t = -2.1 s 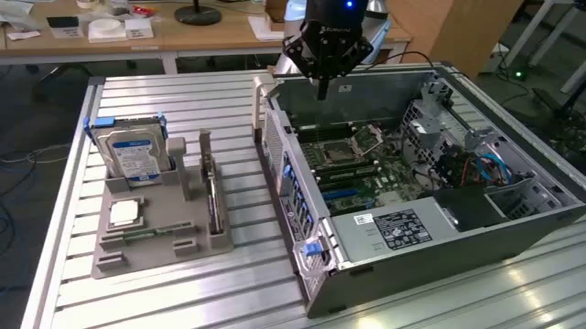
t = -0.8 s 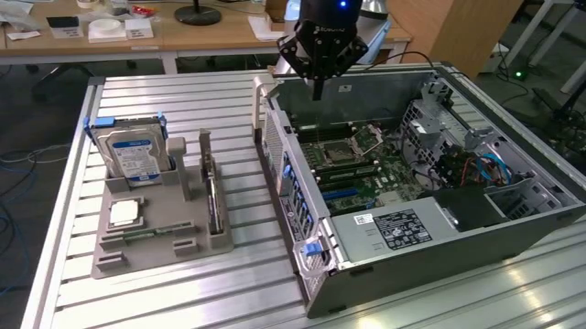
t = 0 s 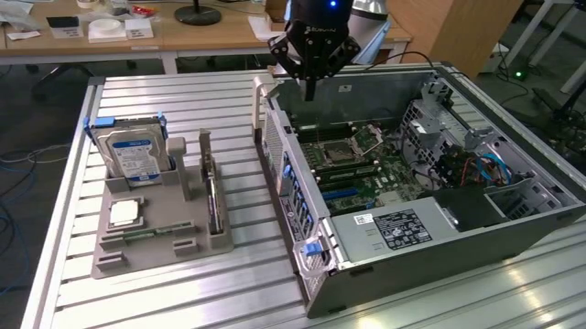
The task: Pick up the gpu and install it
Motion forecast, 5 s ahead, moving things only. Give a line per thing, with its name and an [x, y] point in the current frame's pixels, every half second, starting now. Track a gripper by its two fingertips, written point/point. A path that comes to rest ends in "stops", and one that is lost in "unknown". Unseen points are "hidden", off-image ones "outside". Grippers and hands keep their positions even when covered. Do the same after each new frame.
gripper: [306, 97]/[306, 97] [301, 97]/[301, 97] [296, 98]/[296, 98] [291, 98]/[291, 98] [287, 99]/[286, 99] [281, 99]/[281, 99] [275, 99]/[275, 99] [270, 100]/[269, 100] [264, 100]/[264, 100] [259, 101]/[258, 101] [254, 101]/[254, 101]

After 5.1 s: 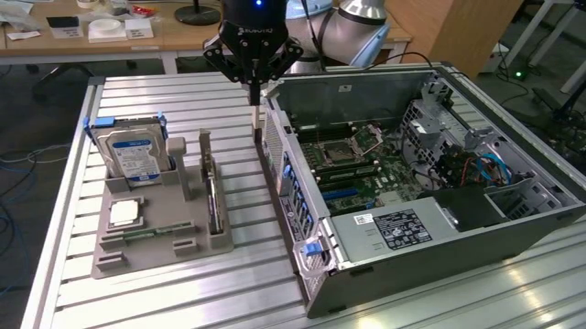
gripper: [253, 102]/[253, 102] [248, 102]/[248, 102] [243, 103]/[242, 103] [237, 103]/[237, 103] [231, 104]/[231, 104] [225, 104]/[224, 104] [218, 105]/[217, 105] [211, 106]/[211, 106] [204, 107]/[204, 107] [197, 107]/[197, 107] [192, 108]/[192, 108]

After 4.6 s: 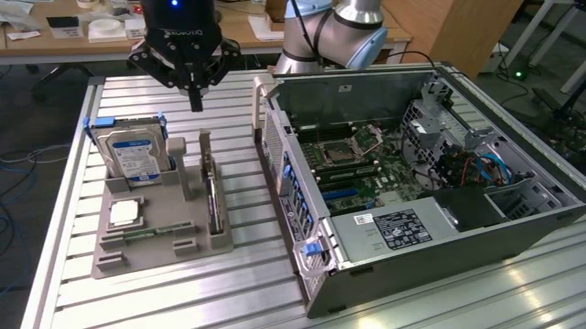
gripper: [196, 107]/[196, 107] [192, 108]/[192, 108] [192, 108]/[191, 108] [192, 108]/[191, 108] [192, 108]/[191, 108] [197, 108]/[187, 108] [204, 107]/[179, 108] [209, 105]/[173, 107] [211, 105]/[170, 108] [212, 111]/[171, 114] [213, 115]/[171, 119]

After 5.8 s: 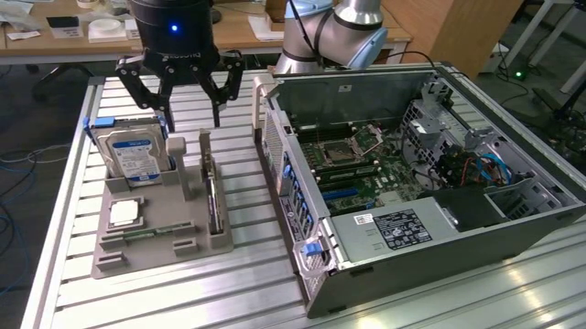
gripper: [214, 123]/[173, 127] [215, 128]/[175, 132] [216, 131]/[176, 135] [216, 134]/[176, 138] [220, 135]/[172, 140] [221, 139]/[174, 144] [222, 143]/[175, 149] [222, 147]/[176, 152] [223, 151]/[178, 156] [224, 155]/[179, 160] [224, 159]/[180, 164]

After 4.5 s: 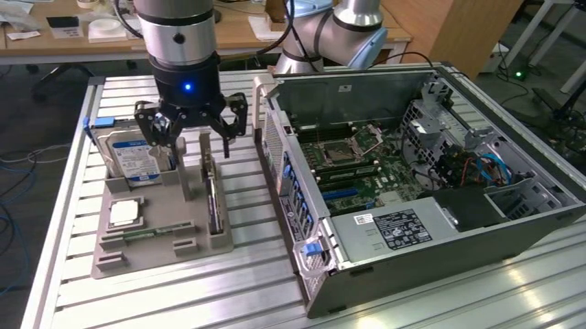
gripper: [224, 155]/[179, 160] [224, 159]/[180, 164] [224, 163]/[181, 167] [225, 166]/[182, 170] [225, 170]/[183, 174] [226, 173]/[184, 178] [226, 178]/[185, 183] [227, 182]/[186, 187] [228, 186]/[187, 190] [229, 189]/[189, 194] [229, 193]/[190, 198]

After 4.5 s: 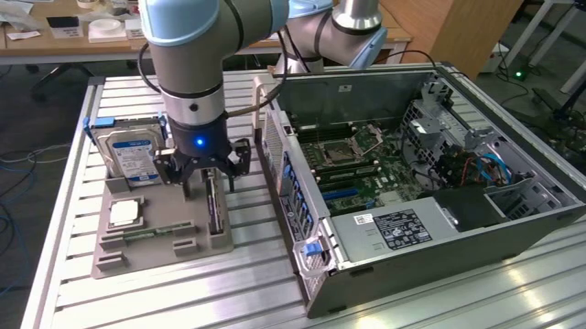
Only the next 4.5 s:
gripper: [229, 189]/[189, 194] [229, 193]/[190, 198] [230, 197]/[191, 202] [230, 198]/[191, 203] [229, 199]/[192, 204] [225, 200]/[197, 204] stops

